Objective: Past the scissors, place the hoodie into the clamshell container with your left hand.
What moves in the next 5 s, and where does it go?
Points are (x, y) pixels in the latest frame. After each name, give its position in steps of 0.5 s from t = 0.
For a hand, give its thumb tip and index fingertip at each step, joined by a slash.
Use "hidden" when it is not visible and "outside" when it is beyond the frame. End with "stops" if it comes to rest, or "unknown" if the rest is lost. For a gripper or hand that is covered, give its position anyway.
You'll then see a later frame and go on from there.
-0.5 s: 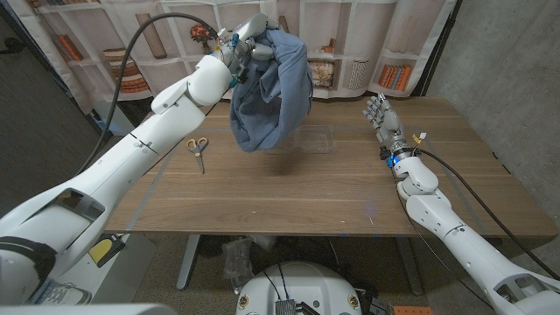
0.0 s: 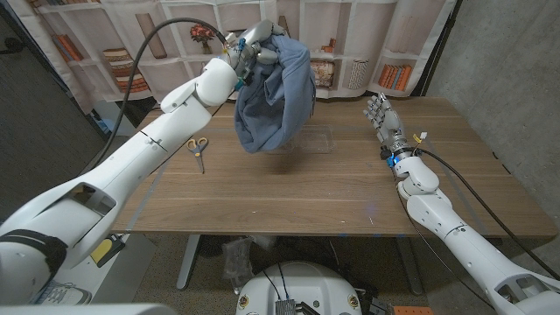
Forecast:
blue hoodie: (275, 94) (277, 98) (278, 102) (280, 106) (283, 111) (283, 116) (282, 122) (281, 127) (280, 130) (280, 133) (281, 135)
left hand: (279, 60)/(288, 39) (281, 65)/(290, 45) (283, 70)/(292, 51) (284, 74)/(293, 57) (286, 80)/(295, 63) (286, 86)/(294, 70) (284, 93)/(292, 77) (284, 99)/(292, 84) (285, 104)/(292, 89) (286, 110)/(293, 95) (287, 115)/(294, 100)
right hand: (382, 94)/(372, 98) (382, 95)/(373, 99) (382, 95)/(373, 99) (384, 95)/(374, 100) (384, 97)/(374, 102) (384, 98)/(374, 103) (383, 101)/(373, 105) (383, 104)/(373, 108) stops

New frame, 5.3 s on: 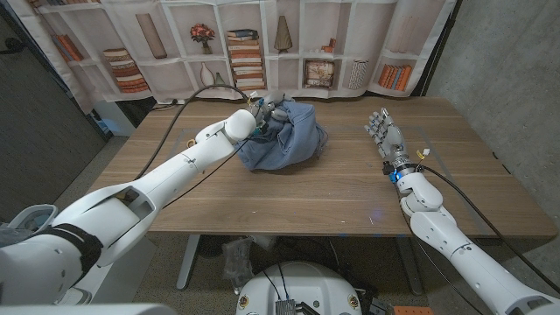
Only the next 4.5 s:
left hand: (288, 117)/(295, 102) (288, 120)/(295, 105) (291, 117)/(296, 105) (298, 113)/(294, 103) (301, 110)/(295, 102) (303, 109)/(297, 102) (304, 106)/(299, 101) (305, 101)/(299, 96) (306, 96)/(298, 91) (306, 93)/(297, 87)

